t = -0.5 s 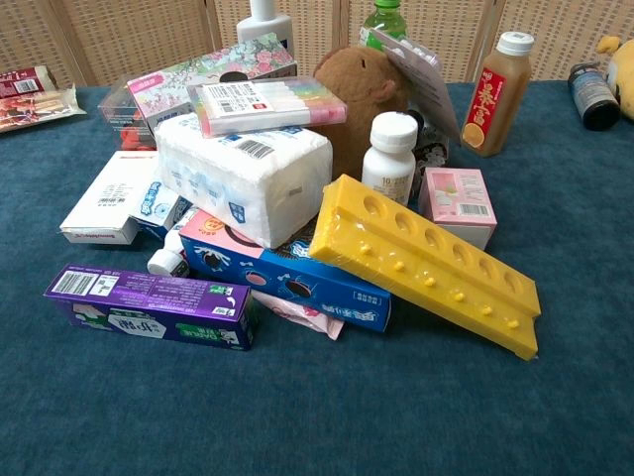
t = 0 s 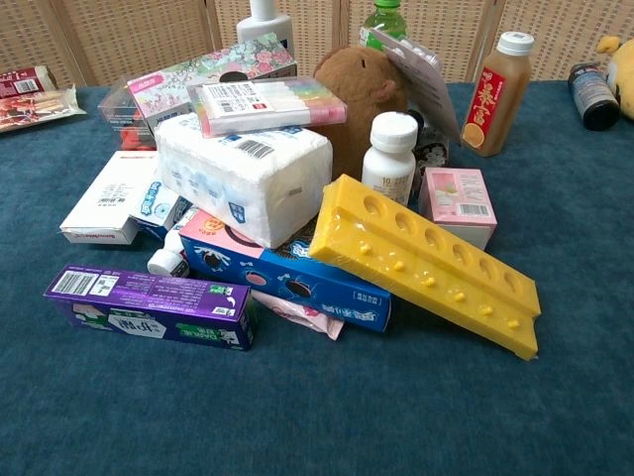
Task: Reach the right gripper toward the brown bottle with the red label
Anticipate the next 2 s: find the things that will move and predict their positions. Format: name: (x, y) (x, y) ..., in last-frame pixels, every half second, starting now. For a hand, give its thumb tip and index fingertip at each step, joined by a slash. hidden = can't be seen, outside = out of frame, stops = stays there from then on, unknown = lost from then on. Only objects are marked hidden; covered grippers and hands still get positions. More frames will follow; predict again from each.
five-fingered robot hand: outside (612, 169)/(632, 91) (544, 138)/(567, 64) (496, 117)/(525, 48) (488, 105)/(519, 56)

